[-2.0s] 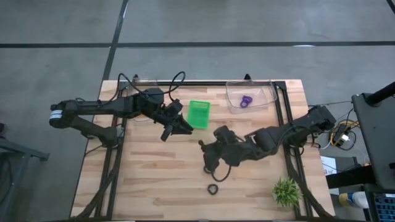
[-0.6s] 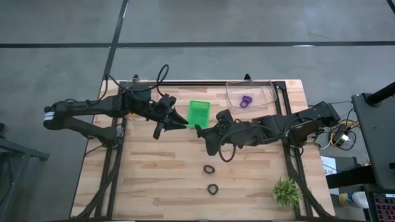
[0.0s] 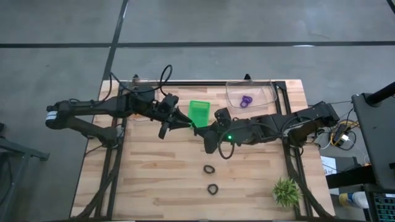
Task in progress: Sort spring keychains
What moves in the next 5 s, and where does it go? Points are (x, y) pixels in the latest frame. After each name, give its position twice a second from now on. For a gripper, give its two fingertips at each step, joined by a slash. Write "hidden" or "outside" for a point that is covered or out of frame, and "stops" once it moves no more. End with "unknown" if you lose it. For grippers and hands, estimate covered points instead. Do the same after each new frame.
black spring keychain: (194, 130) (194, 129) (193, 130) (192, 131) (191, 131) (191, 129) (191, 117) (194, 115) (198, 115) (201, 115) (203, 117)
robot's left gripper: (190, 121)/(190, 124) (192, 119)/(190, 123) (193, 121)/(192, 124) (189, 125)/(187, 128) (189, 126)/(189, 127) (189, 125)/(189, 125) (191, 114)/(191, 114) (193, 110)/(193, 110) (197, 112)/(197, 112) (198, 111)/(198, 112) (198, 97)/(200, 101)
robot's right gripper: (195, 130)/(195, 130) (194, 128)/(194, 128) (193, 129)/(193, 129) (192, 131)/(192, 131) (192, 131)/(192, 131) (194, 133)/(196, 131) (200, 136)/(205, 133) (200, 137)/(205, 133) (200, 137)/(205, 133) (201, 138)/(205, 134) (200, 147)/(204, 142)

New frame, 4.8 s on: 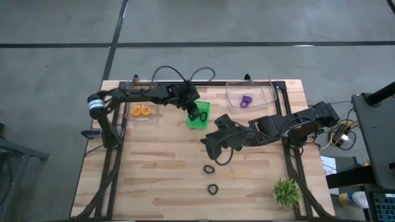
black spring keychain: (212, 189) (212, 189) (212, 189) hidden hidden hidden hidden (210, 140) (209, 132) (208, 123) (206, 113)
robot's left gripper: (197, 106)/(199, 109) (195, 82)/(197, 87) (178, 67)/(179, 72) (177, 71)/(178, 76) (177, 71)/(178, 76) (177, 71)/(179, 76) (177, 73)/(179, 78) (183, 85)/(183, 88) (193, 102)/(193, 104) (199, 109)/(200, 112) (203, 111)/(204, 113)
robot's right gripper: (201, 140)/(205, 136) (197, 159)/(201, 153) (206, 178)/(209, 174) (214, 186)/(217, 182) (214, 190)/(217, 185) (216, 186)/(217, 186) (215, 171)/(215, 171) (214, 144)/(214, 144) (214, 124)/(214, 124) (212, 111)/(212, 111) (211, 110)/(211, 110)

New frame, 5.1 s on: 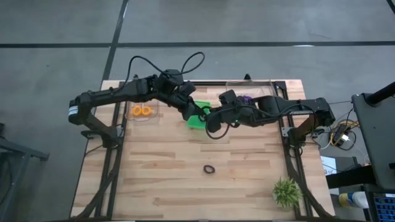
black spring keychain: (206, 111) (202, 113) (198, 114) (195, 115) stops
robot's left gripper: (203, 112)/(204, 113) (201, 107)/(202, 108) (199, 102)/(199, 103) (195, 112)/(195, 112) (192, 110)/(194, 114) (189, 100)/(191, 104) (182, 87)/(184, 91) (176, 83)/(177, 86) stops
robot's right gripper: (211, 110)/(211, 110) (208, 112)/(214, 108) (202, 106)/(209, 101) (202, 104)/(209, 99) (202, 105)/(209, 100) (199, 118)/(205, 112) (195, 147)/(200, 141) (202, 156)/(208, 150) (210, 170)/(215, 164) (210, 170)/(215, 163) (214, 169)/(214, 168)

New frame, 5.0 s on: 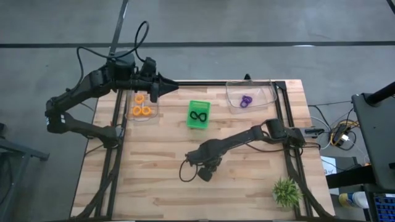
black spring keychain: hidden hidden (207, 110) (206, 108) (204, 104) (200, 99) (195, 84) hidden (194, 121) stops
robot's left gripper: (177, 83)/(177, 86) (177, 83)/(178, 86) (184, 88)/(186, 91) (195, 101)/(196, 102) (202, 106)/(203, 108) (202, 100)/(202, 101) (194, 82)/(194, 82) (194, 99)/(194, 100) (195, 116)/(196, 117) (195, 108)/(197, 110) (183, 95)/(184, 98)
robot's right gripper: (214, 169)/(214, 168) (211, 148)/(211, 148) (215, 119)/(215, 119) (209, 111)/(209, 111) (208, 109)/(208, 109) (203, 107)/(207, 104) (198, 110)/(205, 104) (202, 105)/(209, 99) (203, 104)/(210, 98) (203, 105)/(210, 98) (202, 108)/(208, 100)

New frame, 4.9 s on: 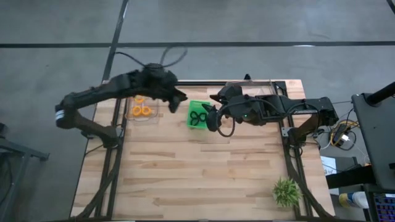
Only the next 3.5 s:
robot's left gripper: (187, 96)/(188, 98) (162, 91)/(160, 94) (148, 103)/(146, 107) (151, 113)/(149, 117) (156, 118)/(155, 122) (159, 124)/(158, 127) stops
robot's right gripper: (203, 105)/(210, 97) (200, 113)/(203, 102) (226, 116)/(226, 105) (248, 126)/(247, 115) (249, 132)/(248, 122) (252, 135)/(251, 125) (248, 142)/(246, 133) (247, 142)/(246, 134)

